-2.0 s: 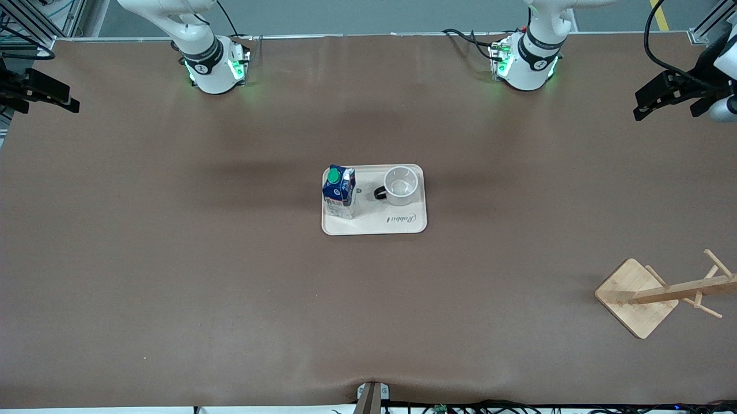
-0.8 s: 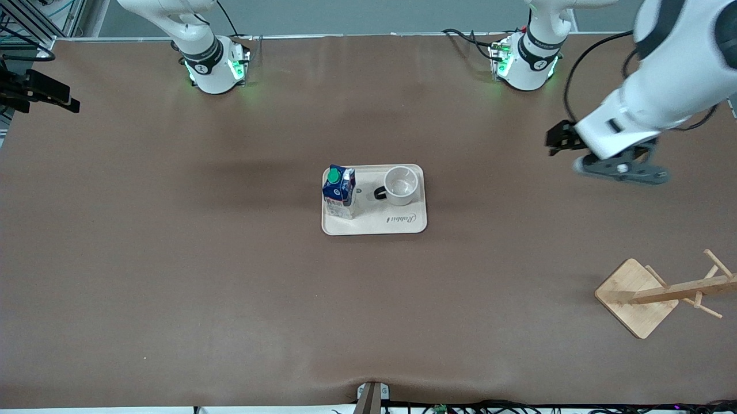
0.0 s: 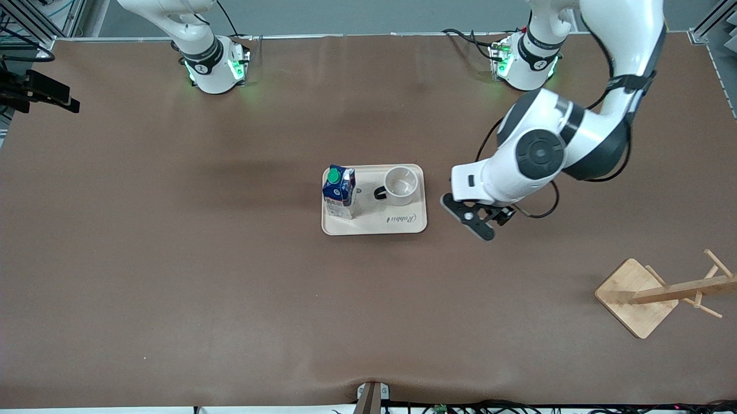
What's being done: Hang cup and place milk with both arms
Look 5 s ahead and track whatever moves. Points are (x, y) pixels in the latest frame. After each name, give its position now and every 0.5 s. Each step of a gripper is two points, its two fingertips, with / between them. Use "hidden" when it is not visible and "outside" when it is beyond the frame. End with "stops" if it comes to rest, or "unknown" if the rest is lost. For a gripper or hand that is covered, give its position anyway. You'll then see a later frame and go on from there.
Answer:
white smiley mug with black handle: (398, 185) (398, 185) hidden hidden hidden hidden (457, 202) (538, 208) (601, 201) (654, 200) (684, 210)
robot's left gripper: (459, 189)/(487, 214) (414, 186)/(434, 213) (400, 188)/(416, 211) (401, 184)/(414, 204) (404, 192)/(406, 196) (411, 200)/(412, 202) (471, 213)/(473, 214) (562, 218)/(564, 220) (627, 212)/(630, 214) (686, 210)/(689, 212) (712, 222)/(714, 225)
robot's right gripper: (30, 108)/(77, 108) (30, 108)/(77, 108) (30, 108)/(77, 108) (29, 108)/(76, 108) (27, 108)/(73, 108) (18, 108)/(63, 110) (27, 114)/(72, 116) (55, 131)/(98, 131) (124, 168)/(164, 169) (246, 161)/(282, 169) (302, 165)/(336, 175)

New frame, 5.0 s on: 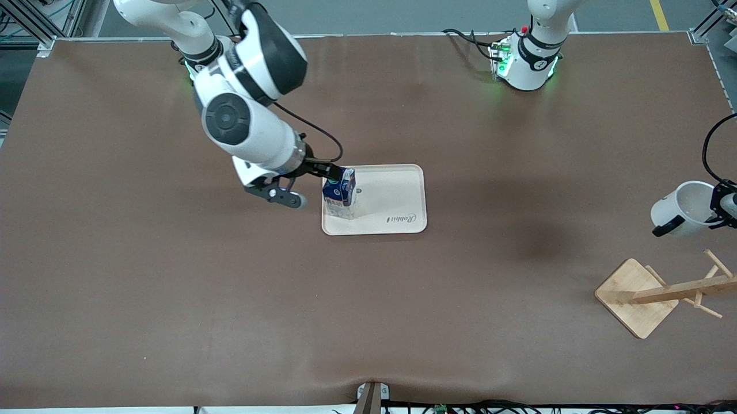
white smiley mug with black handle: (683, 209) (695, 222) (707, 234) (705, 242) (703, 251) (698, 259) (690, 268) (694, 261) (689, 270) (689, 268) (694, 260)
blue and white milk carton: (340, 191) (340, 191) (339, 191) (326, 192) (312, 194) (267, 190) (204, 183) (165, 186) stops
robot's left gripper: (710, 221)/(713, 223) (725, 234)/(728, 237) outside outside outside (734, 250)/outside (712, 223)/outside (685, 215)/(730, 216) (656, 201)/(703, 200) (645, 194)/(697, 193) (638, 158)/(692, 156)
robot's right gripper: (299, 165)/(332, 176) (317, 169)/(349, 181) (321, 176)/(352, 188) (331, 180)/(349, 186) (313, 180)/(331, 187) (236, 176)/(255, 186) (167, 170)/(186, 178) (127, 177)/(145, 182) (132, 181)/(150, 184) (133, 180)/(151, 183) (125, 177)/(156, 183)

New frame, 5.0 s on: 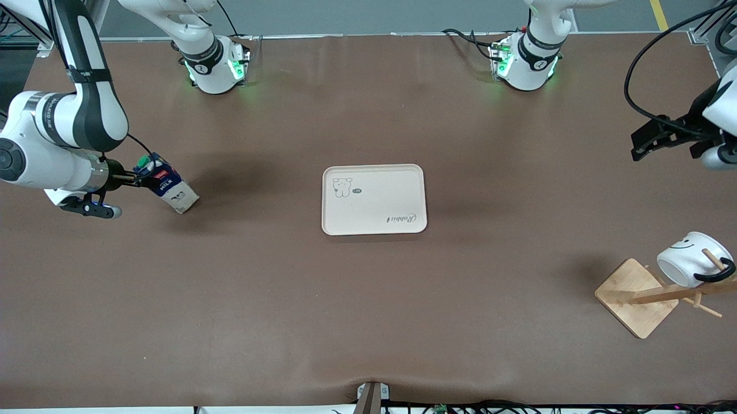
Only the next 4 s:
robot's left gripper: (637, 156)/(691, 154) (635, 137)/(686, 133) (631, 136)/(682, 133) (632, 136)/(683, 133) (635, 136)/(686, 133) stops
robot's right gripper: (125, 177)/(156, 183) (125, 177)/(157, 182) (126, 177)/(157, 182) (112, 170)/(146, 177) (89, 164)/(124, 171) (28, 125)/(73, 129) outside/(27, 81) outside/(39, 90) (5, 92)/(57, 89)

